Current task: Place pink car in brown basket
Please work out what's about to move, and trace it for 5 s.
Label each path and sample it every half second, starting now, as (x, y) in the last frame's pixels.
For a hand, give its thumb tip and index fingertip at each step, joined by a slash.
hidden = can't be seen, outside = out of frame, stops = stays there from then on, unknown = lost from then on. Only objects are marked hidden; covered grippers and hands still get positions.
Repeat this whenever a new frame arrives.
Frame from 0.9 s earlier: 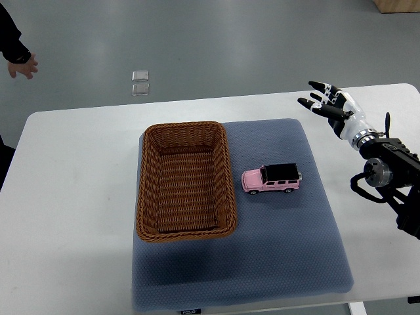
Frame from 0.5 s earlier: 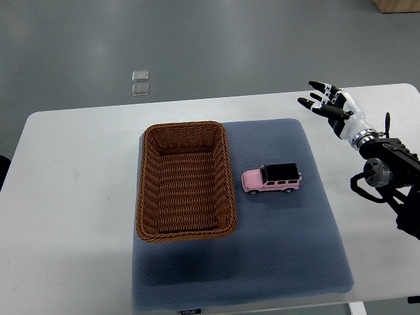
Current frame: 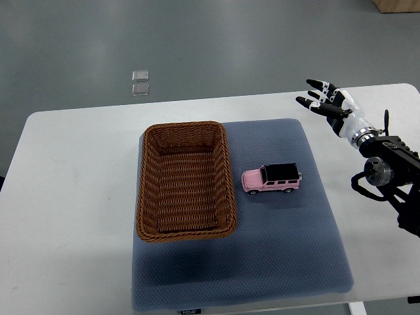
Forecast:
pink toy car: (272, 179) (272, 179) (272, 179) (272, 179) (272, 179) (271, 177) (270, 169) (269, 153) (245, 136) (207, 150) (179, 175)
white and black robot hand: (297, 99)/(307, 81) (285, 107)/(292, 85) (272, 141)/(264, 110) (288, 173)/(262, 148) (283, 188)/(262, 164) (279, 191)/(259, 171) (272, 177)/(255, 162) (267, 155)/(253, 142) (242, 135)/(227, 123) (205, 149)/(188, 137) (201, 179)/(176, 156)

